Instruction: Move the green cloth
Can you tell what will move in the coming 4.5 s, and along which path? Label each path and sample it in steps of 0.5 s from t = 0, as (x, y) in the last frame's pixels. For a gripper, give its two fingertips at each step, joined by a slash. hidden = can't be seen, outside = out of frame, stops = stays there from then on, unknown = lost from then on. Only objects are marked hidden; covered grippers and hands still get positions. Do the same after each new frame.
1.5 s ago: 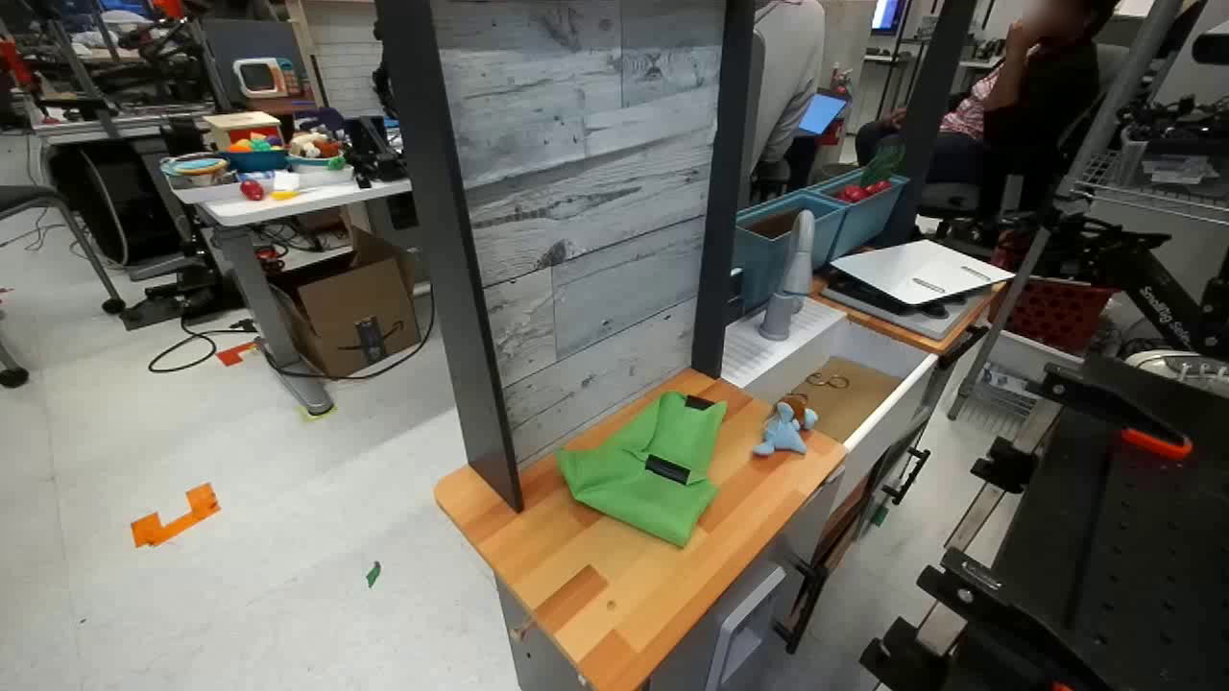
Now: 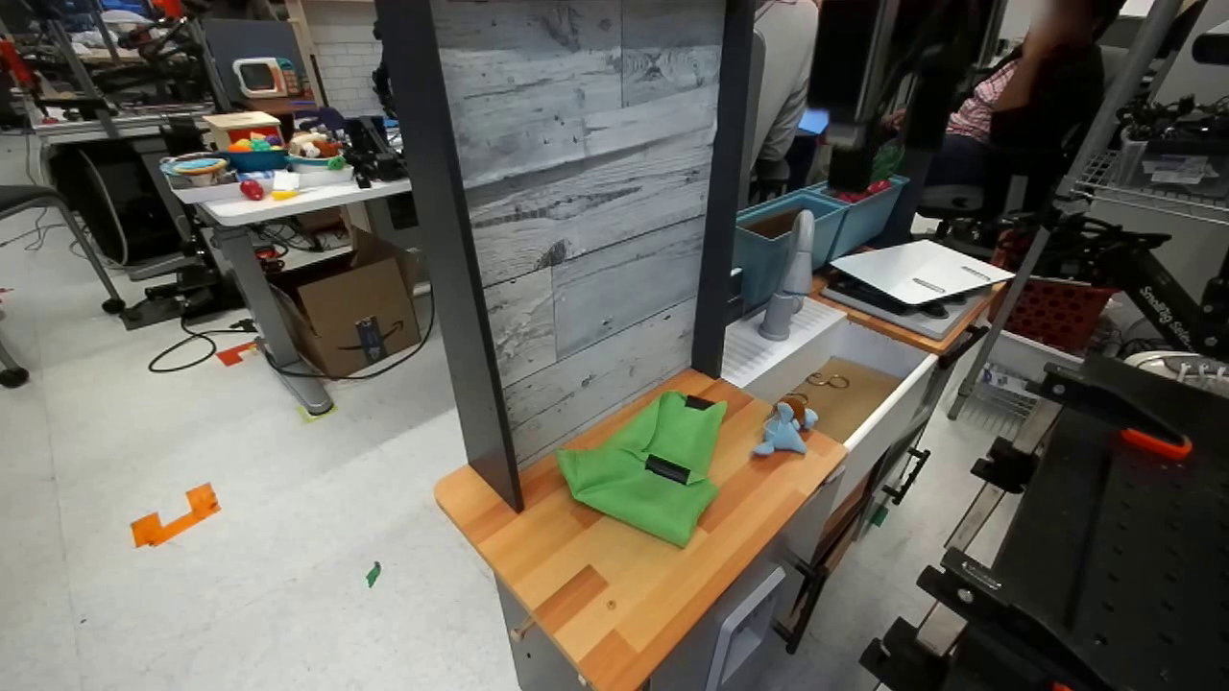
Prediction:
green cloth: (651, 470) (651, 470) (651, 470) (651, 470) (651, 470) (651, 470) (651, 471) (651, 472) (643, 480) (627, 539)
robot gripper: (851, 192)/(860, 190) (782, 237)/(790, 236) (714, 281)/(720, 282) (656, 329)/(662, 331) (646, 390)/(652, 392) (643, 433)/(649, 435) (638, 449)/(643, 451) (617, 472)/(623, 474) (606, 491)/(612, 493) (585, 554)/(590, 558)

